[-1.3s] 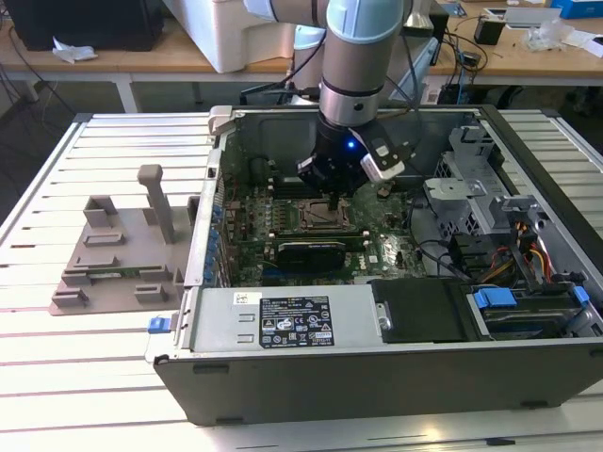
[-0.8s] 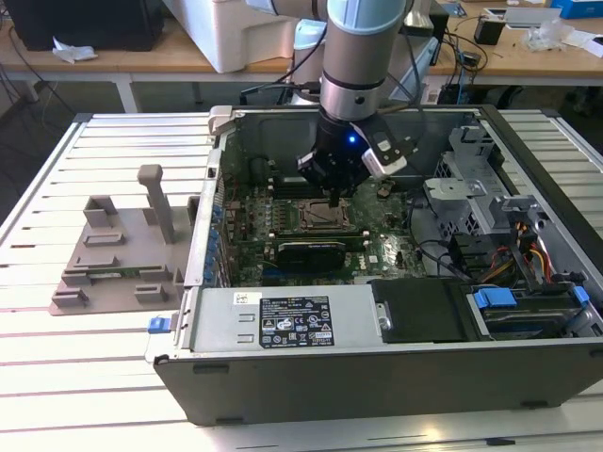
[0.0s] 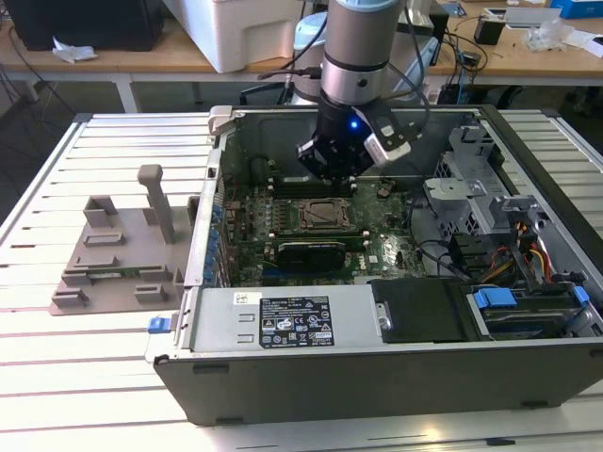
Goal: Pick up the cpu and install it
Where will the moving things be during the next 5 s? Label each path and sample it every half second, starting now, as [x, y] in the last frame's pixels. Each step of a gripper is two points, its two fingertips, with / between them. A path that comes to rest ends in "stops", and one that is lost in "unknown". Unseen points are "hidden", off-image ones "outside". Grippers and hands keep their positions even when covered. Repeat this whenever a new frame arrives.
gripper: [333, 195]/[332, 195] [333, 191]/[333, 191] [333, 191]/[333, 191] [333, 191]/[333, 191] [333, 192]/[333, 192] [334, 195]/[334, 195] [334, 197]/[334, 197] [335, 199]/[334, 199] [335, 204]/[335, 204] [336, 210]/[335, 210] [329, 213]/[329, 213]

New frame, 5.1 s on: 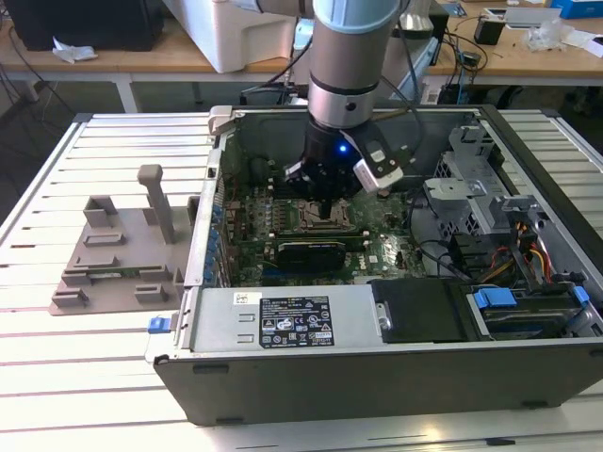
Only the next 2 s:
gripper: [327, 213]/[326, 213] [314, 218]/[314, 218] [309, 223]/[309, 223] [306, 227]/[305, 227] [300, 229]/[300, 229]

